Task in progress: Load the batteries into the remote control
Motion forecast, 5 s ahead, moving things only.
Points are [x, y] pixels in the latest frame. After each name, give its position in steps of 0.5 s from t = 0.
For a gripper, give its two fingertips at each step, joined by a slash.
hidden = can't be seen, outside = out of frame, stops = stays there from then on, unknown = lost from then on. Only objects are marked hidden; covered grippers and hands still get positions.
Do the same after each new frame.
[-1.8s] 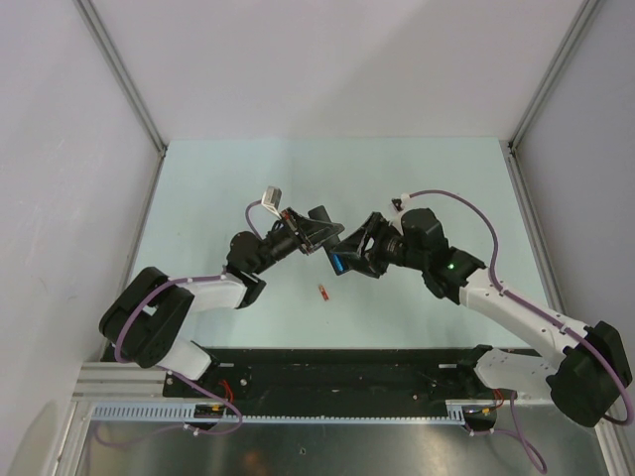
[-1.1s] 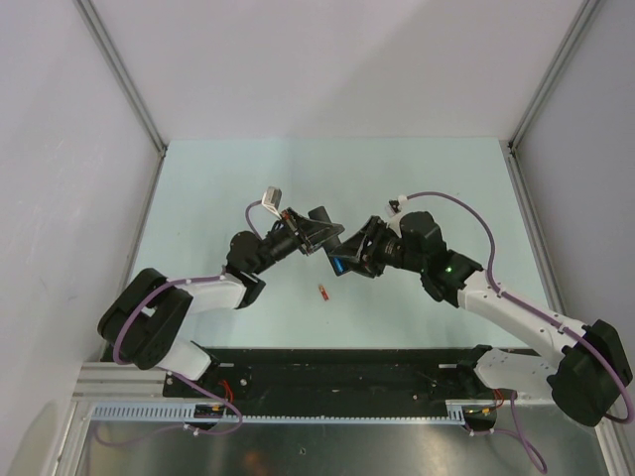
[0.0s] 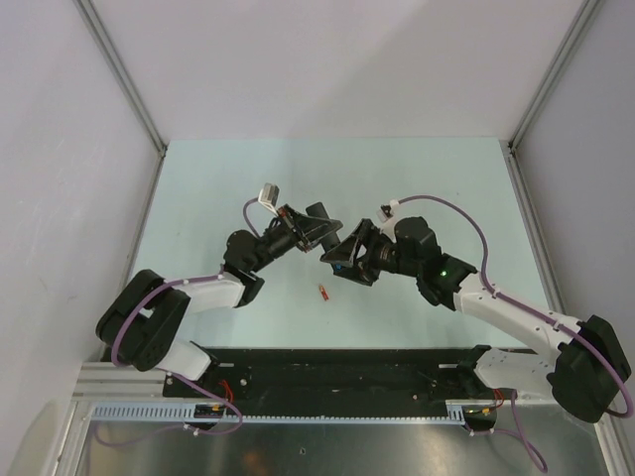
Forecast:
black remote control: [328, 237] [329, 240] [329, 243] [329, 246] [328, 246] [327, 245] [326, 247] stops
robot's left gripper: [340, 222]/[340, 221] [340, 221]/[340, 221] [343, 229]/[342, 228] [343, 232]/[343, 232] [342, 231]/[342, 230] [341, 231]/[341, 230] [339, 235]/[339, 233] [337, 240]/[338, 238] stops
robot's right gripper: [322, 257]/[334, 270] [329, 251]/[344, 262] [338, 260]/[350, 264] [332, 267]/[341, 270] [334, 260]/[348, 264] [334, 262]/[353, 260] [322, 265]/[346, 256] [315, 273]/[337, 261] [314, 275]/[334, 264] stops

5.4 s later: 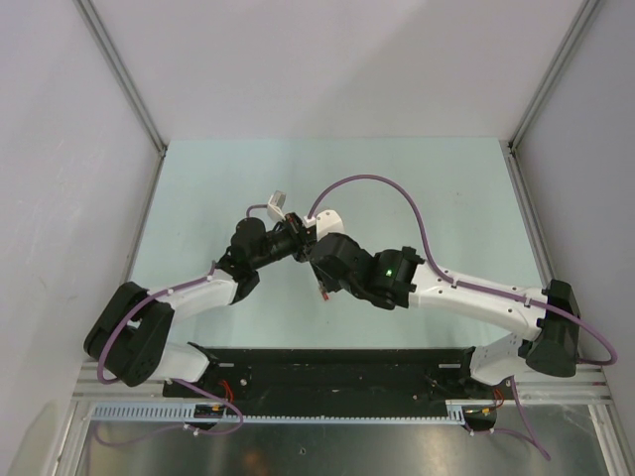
black remote control: [323, 250] [323, 250] [323, 250] [324, 250] [320, 254] [304, 272] [300, 280] [299, 280] [299, 280] [299, 281] [304, 274]
blue battery: hidden hidden hidden hidden [324, 274] [308, 293] [304, 301] [304, 301] [303, 302] [303, 302] [309, 295]
robot's left gripper: [339, 241]/[340, 239] [339, 241]/[340, 240] [339, 241]/[340, 239] [339, 241]/[340, 239] [332, 239]/[333, 238] [313, 263]/[313, 262] [312, 265]/[312, 264] [312, 265]/[311, 264] [312, 266]/[312, 265] [312, 266]/[312, 266] [315, 258]/[315, 258]
robot's right gripper: [318, 273]/[331, 266] [323, 271]/[330, 267] [323, 271]/[330, 267] [312, 274]/[335, 262] [361, 238]/[388, 235] [373, 265]/[392, 262] [367, 272]/[380, 268] [363, 264]/[373, 261] [367, 265]/[373, 263] [369, 265]/[369, 265] [369, 245]/[369, 245]

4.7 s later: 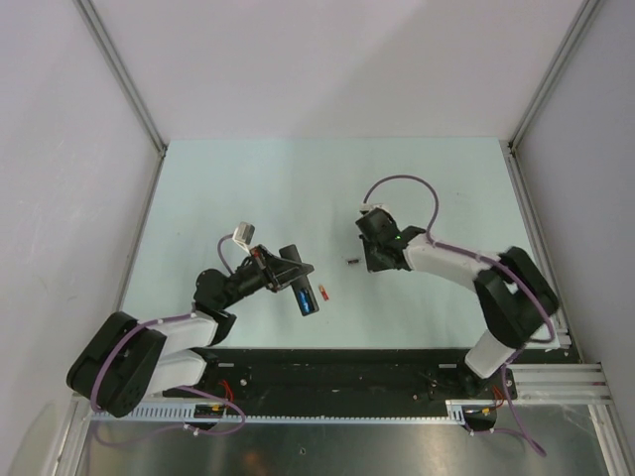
black remote control: [299, 281] [310, 268] [316, 267] [320, 269] [322, 270] [323, 272] [324, 274] [324, 274] [324, 275] [325, 268] [325, 261]
blue battery: [304, 302] [315, 288] [321, 286] [325, 288] [327, 290] [329, 292] [330, 293] [330, 293] [330, 294] [331, 287] [331, 280]
purple and blue battery: hidden [339, 277] [334, 282] [331, 286] [332, 288] [334, 290] [335, 291] [335, 292] [336, 292] [336, 285] [336, 278]
robot's left gripper: [312, 265]/[312, 265] [321, 251]/[321, 250] [331, 252]/[331, 251] [333, 255]/[333, 254] [334, 258]/[334, 257] [335, 261]/[335, 260] [335, 262]/[336, 260] [335, 261]/[336, 259] [337, 263]/[337, 261] [337, 256]/[337, 255] [337, 247]/[337, 245]
robot's right gripper: [373, 265]/[373, 265] [348, 266]/[348, 266] [341, 292]/[341, 292] [338, 293]/[338, 293] [337, 292]/[337, 292] [338, 292]/[338, 292] [339, 292]/[339, 292] [337, 292]/[343, 290] [334, 285]/[347, 281] [348, 278]/[367, 272] [343, 279]/[359, 270]

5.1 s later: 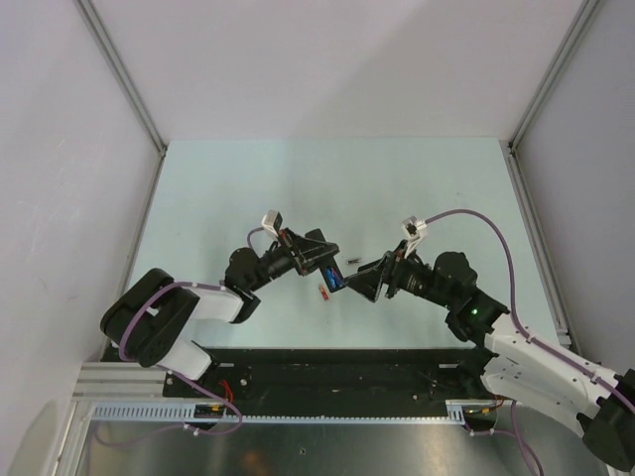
blue battery: [331, 280] [331, 276] [330, 274] [330, 273] [330, 273] [329, 273] [329, 273] [327, 273] [332, 287] [333, 291] [333, 292]
purple and blue battery: [336, 278] [336, 274] [335, 273] [335, 272] [334, 271] [334, 271] [333, 271] [332, 271] [337, 285] [338, 289] [338, 291]
robot's left gripper: [337, 246]/[337, 244] [339, 242]/[338, 240] [339, 241]/[338, 239] [339, 241]/[338, 240] [338, 240]/[338, 238] [338, 240]/[337, 238] [338, 240]/[338, 239] [337, 241]/[337, 239] [343, 252]/[342, 251] stops
robot's right gripper: [343, 279]/[357, 269] [338, 284]/[345, 271] [338, 280]/[345, 268] [337, 279]/[343, 269] [336, 278]/[340, 272] [335, 277]/[337, 275] [333, 276]/[334, 276] [332, 276]/[332, 277] [333, 266]/[339, 268] [329, 273]/[335, 272] [327, 282]/[330, 282]

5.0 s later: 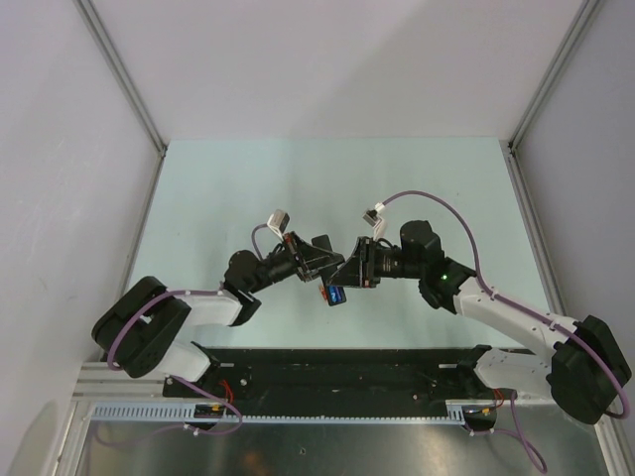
black remote control: [328, 270] [328, 270] [311, 281] [308, 286] [307, 291] [307, 291] [307, 290] [311, 285] [321, 272] [330, 276] [333, 282]
blue battery: [333, 293] [332, 293] [317, 300] [313, 305] [311, 309] [311, 309] [311, 309] [317, 303] [328, 289] [336, 293] [341, 299]
purple and blue battery: [338, 291] [337, 291] [321, 298] [318, 304] [316, 308] [316, 308] [316, 308] [321, 301] [332, 287] [341, 291] [345, 297]
black battery cover: hidden hidden [408, 256] [408, 256] [407, 256] [405, 256] [404, 256] [398, 257] [375, 275] [370, 297] [357, 303]
robot's left gripper: [344, 257]/[343, 256] [342, 256]/[342, 255] [323, 266]/[323, 265] [319, 275]/[319, 274] [318, 276]/[318, 275] [318, 277]/[318, 275] [318, 277]/[318, 276] [322, 270]/[322, 268] [332, 258]/[332, 256] [341, 264]/[342, 263] [344, 268]/[344, 266]
robot's right gripper: [327, 282]/[330, 282] [337, 276]/[347, 275] [392, 253]/[413, 259] [397, 253]/[417, 258] [398, 255]/[419, 259] [398, 254]/[414, 257] [399, 254]/[411, 256] [393, 253]/[405, 254] [368, 275]/[381, 271] [365, 299]/[378, 293] [352, 306]/[364, 300]

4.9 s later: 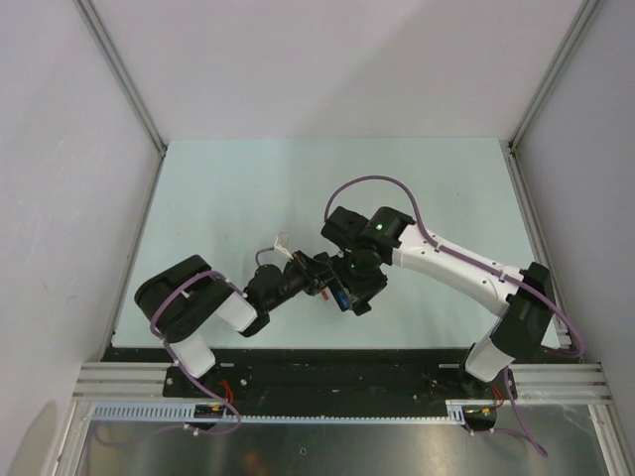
black battery cover: [357, 303] [352, 303] [348, 300] stops
robot's right gripper: [352, 306]/[365, 300] [344, 305]/[356, 299] [343, 301]/[355, 296] stops

